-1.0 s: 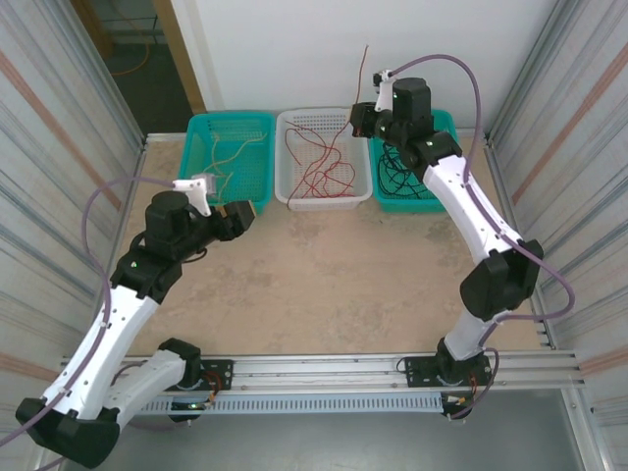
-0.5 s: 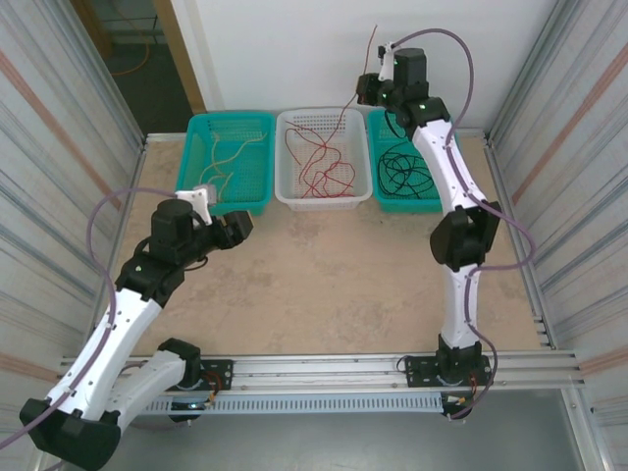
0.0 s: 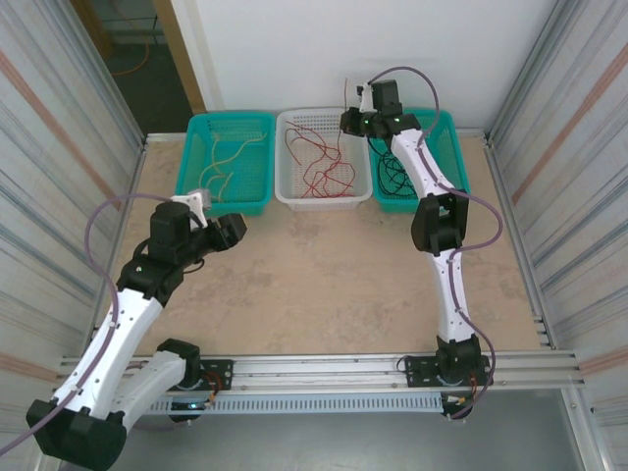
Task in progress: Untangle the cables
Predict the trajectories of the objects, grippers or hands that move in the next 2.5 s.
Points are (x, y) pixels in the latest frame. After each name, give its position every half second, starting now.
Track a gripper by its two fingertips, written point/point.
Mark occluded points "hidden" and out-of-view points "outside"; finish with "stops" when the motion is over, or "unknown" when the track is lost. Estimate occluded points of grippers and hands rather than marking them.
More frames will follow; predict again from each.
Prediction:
robot's left gripper: (225, 225)/(244, 221) (223, 226)/(243, 221) (218, 234)/(237, 227) (207, 226)/(237, 221) (186, 230)/(222, 227) (169, 231)/(203, 224)
robot's right gripper: (341, 122)/(343, 122) (336, 133)/(347, 135) (319, 150)/(332, 149) (343, 179)/(375, 171) (414, 224)/(450, 234) (440, 224)/(473, 235)

